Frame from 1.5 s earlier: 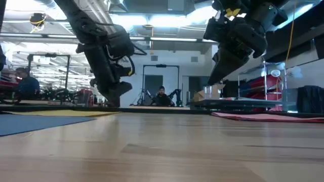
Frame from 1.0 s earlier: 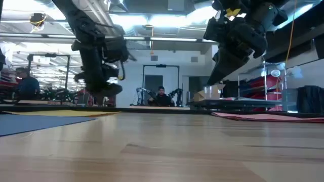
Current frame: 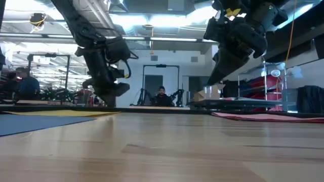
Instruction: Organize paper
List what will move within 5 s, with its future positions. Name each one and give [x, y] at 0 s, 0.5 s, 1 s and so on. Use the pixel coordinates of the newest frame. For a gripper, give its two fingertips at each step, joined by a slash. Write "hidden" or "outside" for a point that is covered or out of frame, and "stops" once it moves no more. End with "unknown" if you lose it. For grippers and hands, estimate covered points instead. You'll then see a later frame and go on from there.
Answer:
pink paper sheet: [264, 117] [264, 117] [264, 117] [264, 117] [264, 117] [248, 112] [232, 108] [229, 113] [230, 117] [225, 117] [212, 117]
left gripper: [111, 108]/[114, 108] [133, 86]/[134, 85] [154, 65]/[155, 63] [153, 68]/[153, 66] [153, 68]/[153, 66] [152, 69]/[153, 67] stops
right gripper: [208, 83]/[210, 85] [224, 96]/[226, 98] [240, 109]/[242, 112] [238, 116]/[241, 119] [237, 117]/[240, 119] [222, 103]/[225, 105] [207, 89]/[209, 91] [206, 89]/[208, 91] [214, 102]/[216, 103] [205, 117]/[208, 119] [181, 103]/[183, 104]

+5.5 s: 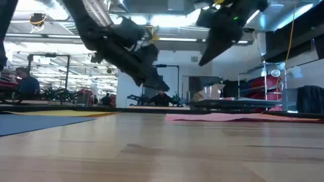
pink paper sheet: [212, 117] [207, 117] [201, 117] [192, 117] [183, 117] [176, 117] [170, 117] [167, 116] [164, 116] [163, 116] [161, 116]
left gripper: [168, 90]/[169, 88] [176, 107]/[179, 106] [178, 117]/[181, 116] [170, 117]/[173, 116] [162, 117]/[164, 116] [156, 117]/[158, 116] [152, 117]/[154, 116] [149, 117]/[151, 116] [147, 116]/[149, 116] [148, 113]/[150, 113] [152, 102]/[154, 101]
right gripper: [198, 64]/[201, 66] [215, 72]/[217, 74] [225, 78]/[227, 79] [227, 79]/[229, 81] [228, 81]/[230, 83] stops

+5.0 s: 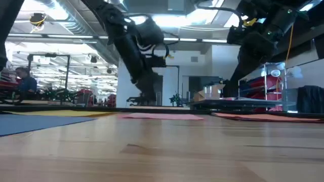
left gripper: [152, 102]/[154, 101] [173, 91]/[175, 89] [168, 101]/[170, 99] [169, 100]/[171, 99] [170, 100]/[172, 99] [170, 99]/[172, 97] [170, 94]/[172, 92] [170, 88]/[172, 86] stops
right gripper: [229, 82]/[231, 83] [238, 102]/[241, 104] [236, 114]/[239, 116] [236, 116]/[239, 118] [237, 118]/[240, 120] [235, 112]/[238, 114] [231, 103]/[235, 105] [232, 103]/[236, 106] [231, 111]/[235, 113] [230, 119]/[233, 121] [224, 98]/[227, 100]

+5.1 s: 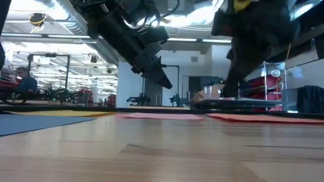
orange paper sheet: [263, 118] [263, 119] [261, 119] [258, 120] [259, 121] [260, 125] [267, 129] [265, 134] [264, 139] stops
left gripper: [170, 89]/[172, 87] [170, 83]/[172, 81] [165, 69]/[167, 67] [158, 62]/[159, 60] [154, 66]/[155, 64] [153, 67]/[155, 65] [154, 66]/[155, 63] [154, 60]/[156, 57] [155, 54]/[157, 51] [162, 87]/[164, 84] [164, 100]/[166, 97]
right gripper: [223, 94]/[226, 96] [233, 114]/[237, 116] [228, 116]/[232, 118] [232, 114]/[236, 116] [257, 122]/[261, 124] [270, 123]/[275, 126] [281, 109]/[286, 112] [272, 107]/[277, 110] [263, 106]/[268, 108] outside outside

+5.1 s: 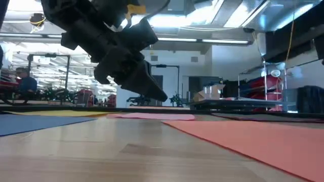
orange paper sheet: [263, 140] [226, 140] [198, 141] [185, 144] [172, 146] [166, 146] stops
left gripper: [164, 101]/[167, 98] [171, 90]/[174, 86] [167, 90]/[171, 87] [149, 108]/[153, 105] [131, 125]/[136, 123] [129, 113]/[133, 111] [137, 81]/[141, 79] [157, 86]/[160, 84] [163, 93]/[166, 91] [161, 101]/[164, 99] [160, 106]/[163, 104]
right gripper: outside outside outside outside [318, 115]/[323, 118] [303, 111]/[308, 114] [278, 104]/[282, 107] [253, 104]/[256, 106] [242, 108]/[246, 110] [242, 114]/[245, 117] [241, 118]/[245, 121]

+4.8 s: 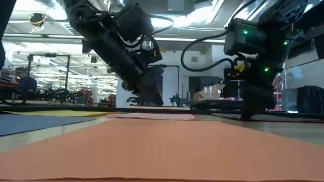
black paper sheet: [265, 117] [264, 117] [263, 117] [263, 117] [264, 118] [273, 121] [286, 124] [288, 126] [291, 127] [307, 128] [314, 128]
right gripper: [241, 118]/[245, 121] [240, 119]/[245, 121] [238, 118]/[242, 120] [239, 118]/[242, 120] [247, 120]/[250, 121] [305, 124]/[310, 126] [311, 123]/[318, 126] [318, 121]/[322, 123] [314, 128]/[319, 129] outside outside

